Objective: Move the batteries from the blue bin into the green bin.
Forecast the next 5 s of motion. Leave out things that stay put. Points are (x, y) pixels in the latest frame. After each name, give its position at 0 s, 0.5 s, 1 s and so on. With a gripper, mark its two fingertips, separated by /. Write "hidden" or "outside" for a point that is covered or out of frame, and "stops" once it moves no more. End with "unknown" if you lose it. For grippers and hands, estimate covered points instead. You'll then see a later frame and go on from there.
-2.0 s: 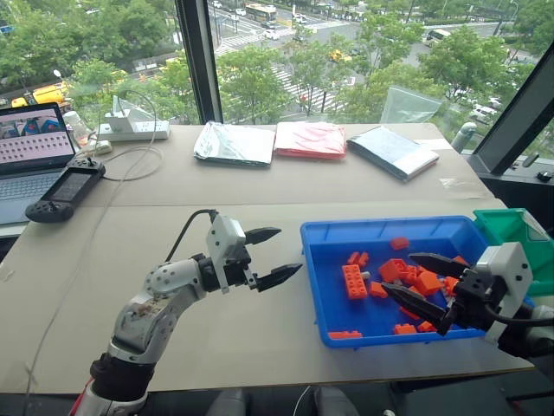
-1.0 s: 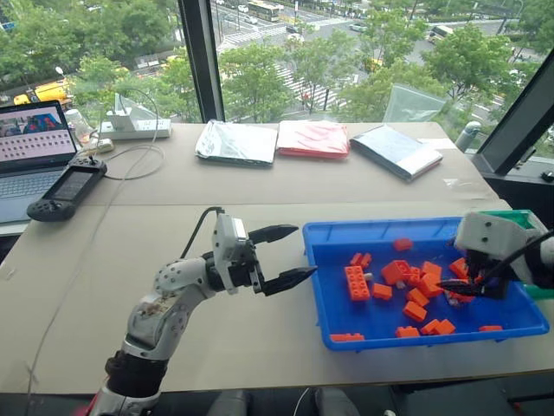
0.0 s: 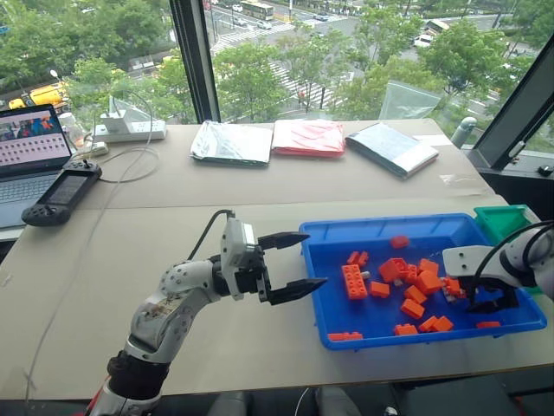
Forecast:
square red brick: (457, 287) (458, 290) (491, 289) (480, 293) stops
right gripper: (463, 277)/(466, 309) (459, 281)/(463, 297) (492, 281)/(497, 299) (498, 283)/(504, 315) (477, 277)/(481, 306) (458, 279)/(460, 305) (461, 274)/(461, 296) (488, 258)/(485, 274) (516, 242)/(509, 252) (487, 237)/(473, 255) (435, 248)/(418, 269)

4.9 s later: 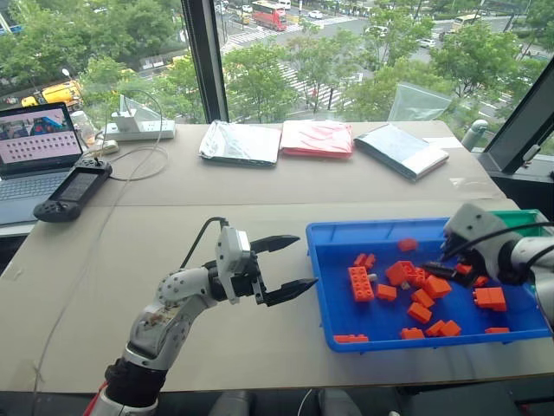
chunky red brick: (393, 270) (393, 270) (398, 261) (404, 246) (435, 233) (435, 249) hidden hidden hidden hidden hidden
right gripper: (441, 246)/(422, 266) (411, 256)/(399, 280) (404, 251)/(399, 273) (409, 236)/(405, 257) (438, 224)/(431, 243) (445, 232)/(428, 250) (426, 246)/(412, 263) (407, 259)/(395, 276) (399, 261)/(389, 277) (394, 261)/(387, 275) (389, 259)/(376, 277)

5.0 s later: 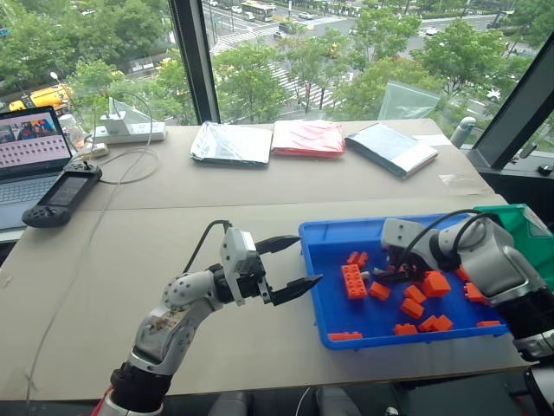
gray battery: (384, 274) (387, 272) (450, 235) (505, 234) hidden hidden hidden hidden hidden hidden hidden
long red brick: (354, 282) (354, 282) (354, 282) (354, 282) (354, 282) (354, 282) (354, 282) hidden (374, 280) (370, 276) (455, 246)
small red brick: (381, 291) (381, 291) (381, 291) (381, 291) (381, 291) (381, 291) hidden hidden hidden hidden (409, 292)
right gripper: (389, 259)/(376, 277) (386, 263)/(380, 274) (441, 218)/(421, 227) (531, 208)/(521, 222) (492, 220)/(478, 240) (401, 248)/(377, 270) (367, 263)/(337, 289) (368, 272)/(337, 292) (379, 272)/(352, 282) (381, 277)/(357, 290) (466, 250)/(442, 257)

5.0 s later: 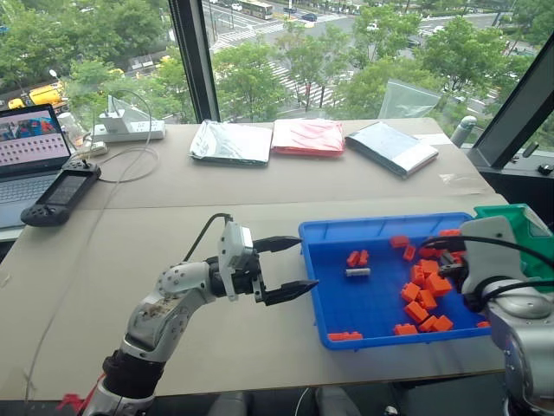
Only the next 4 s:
gray battery: (357, 272) (357, 272) (357, 272) (356, 270) (370, 257) hidden hidden hidden (525, 271)
long red brick: (455, 246) hidden (457, 292) (457, 292) (457, 292) (457, 292) (457, 292) (457, 292) hidden
right gripper: (466, 250)/(442, 257) (394, 246)/(357, 257) (376, 263)/(347, 271) (368, 267)/(342, 270) (381, 254)/(354, 258) (538, 217)/(520, 222) (549, 204)/(522, 210) (485, 170)/(439, 173) (385, 255)/(363, 287)

